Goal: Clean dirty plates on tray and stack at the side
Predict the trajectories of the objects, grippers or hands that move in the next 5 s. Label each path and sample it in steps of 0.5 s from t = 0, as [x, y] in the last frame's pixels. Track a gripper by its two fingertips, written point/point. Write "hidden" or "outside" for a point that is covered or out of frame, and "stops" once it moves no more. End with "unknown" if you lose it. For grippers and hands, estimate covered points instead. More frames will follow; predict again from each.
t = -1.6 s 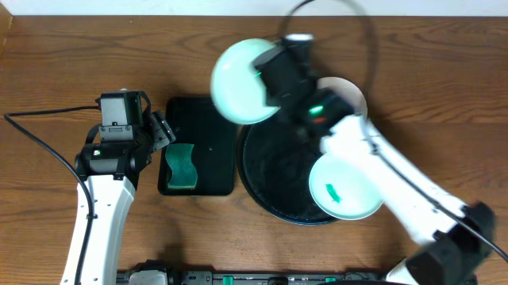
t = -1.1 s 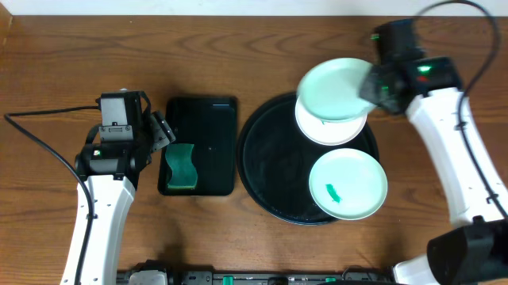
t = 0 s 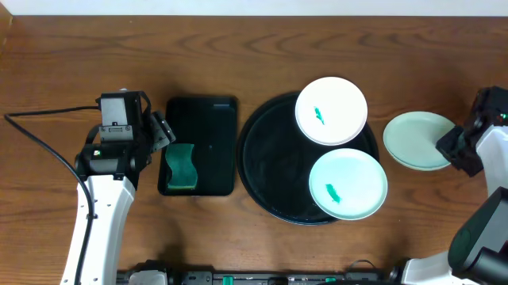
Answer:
mint plate: [348, 184] [348, 184] [348, 184] [348, 184] [348, 184] [348, 184] [350, 184] [327, 170] [302, 163] [289, 168] [289, 169]
robot's right gripper: [455, 160]/[455, 160] [446, 156]/[446, 156] [422, 159]/[439, 173] [401, 157]/[423, 174] [384, 180]/[397, 188] [380, 185]/[396, 192] [386, 197]/[386, 197] [358, 189]/[358, 189] [326, 178]/[326, 178] [316, 180]/[325, 186] [318, 172]/[334, 178]

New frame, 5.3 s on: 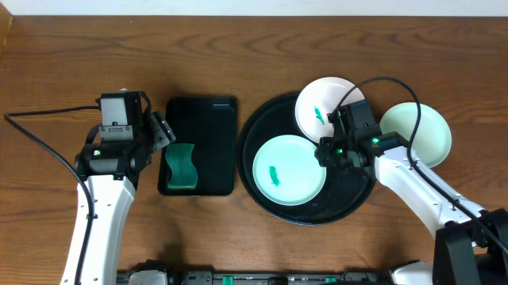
robot's left gripper: [132, 139]/[162, 124] [132, 139]/[162, 124] [132, 139]/[162, 124] [132, 139]/[162, 124] [132, 139]/[162, 124] [132, 139]/[162, 124] [132, 139]/[162, 124] [132, 139]/[162, 124] [132, 139]/[162, 124] [132, 138]/[161, 123] [157, 162]/[178, 153]
robot's right gripper: [316, 154]/[325, 155] [318, 163]/[330, 162] [323, 163]/[329, 163] stops

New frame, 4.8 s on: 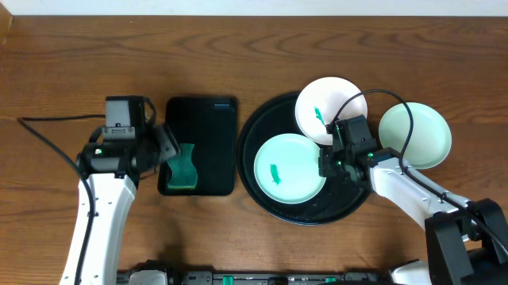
green sponge: [182, 166] [182, 166] [182, 166] [182, 166] [182, 166] [182, 166] [182, 166] [183, 166] [180, 154] [175, 133] [183, 134]
robot's left gripper: [147, 150]/[172, 138] [161, 167]/[184, 159] [169, 169]/[186, 163] [172, 166]/[189, 162] [170, 167]/[187, 163] [171, 167]/[188, 163] [171, 168]/[188, 164] [179, 167]/[185, 165] [181, 163]/[183, 162] [172, 132]/[175, 132] [180, 133]/[182, 132]

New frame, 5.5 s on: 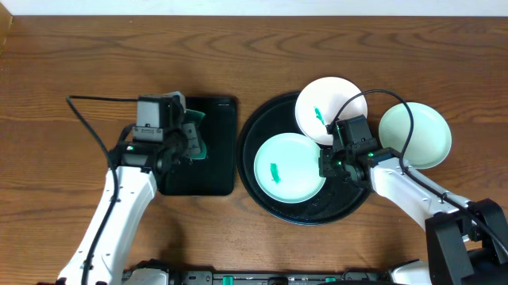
green sponge: [191, 135] [196, 144] [201, 154] [208, 161] [219, 163] [222, 161] [214, 142] [210, 139] stops
robot's left gripper: [191, 134]/[193, 133] [200, 147]/[202, 147] [205, 157]/[207, 157] [212, 160]/[214, 159] [220, 162]/[222, 162] [224, 165]/[227, 164] [212, 151]/[214, 151] [206, 140]/[208, 140] stops

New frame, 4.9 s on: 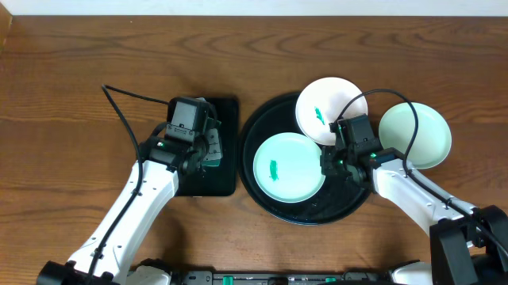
green sponge: [209, 142] [208, 143] [208, 144] [218, 139] [236, 130] [269, 154] [272, 158] [272, 158] [272, 159] [275, 158] [285, 159]
robot's left gripper: [206, 141]/[208, 140] [206, 141]/[208, 140] [206, 141]/[208, 140] [200, 133]/[202, 133] [234, 127]/[236, 127] [269, 153]/[272, 153] [270, 158]/[273, 158] [267, 158]/[270, 158] [270, 159]/[272, 159] [275, 159]/[277, 159] [289, 158]/[291, 158]

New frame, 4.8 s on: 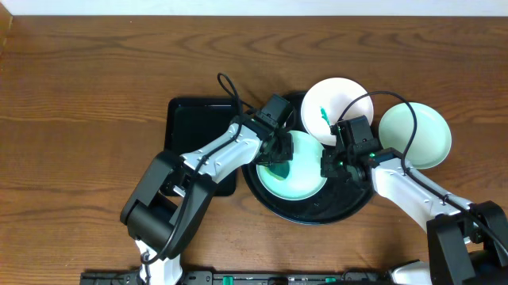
mint plate: [291, 165] [291, 165] [290, 165] [289, 166] [288, 166] [287, 166] [287, 166] [287, 166] [285, 165] [281, 167] [280, 169]
green sponge: [279, 157] [285, 157] [277, 153] [271, 159] [271, 163] [280, 166] [287, 165] [272, 155] [264, 155] [263, 160] [269, 166]
robot's left gripper: [284, 157]/[286, 157] [299, 153]/[301, 153] [272, 150]/[275, 150] [269, 157]/[271, 157] [269, 164]/[272, 164] [281, 164]/[284, 164] [294, 160]/[296, 160] [270, 147]/[272, 146] [264, 152]/[266, 152] [261, 160]/[264, 160] [271, 166]/[274, 166]
robot's right gripper: [325, 163]/[325, 163] [325, 163]/[325, 163] [324, 164]/[324, 164] [322, 164]/[322, 164] [321, 164]/[321, 164] [321, 164]/[321, 164] [321, 164]/[321, 164] [321, 164]/[321, 164] [318, 165]/[318, 165] [314, 166]/[314, 166] [314, 166]/[314, 166]

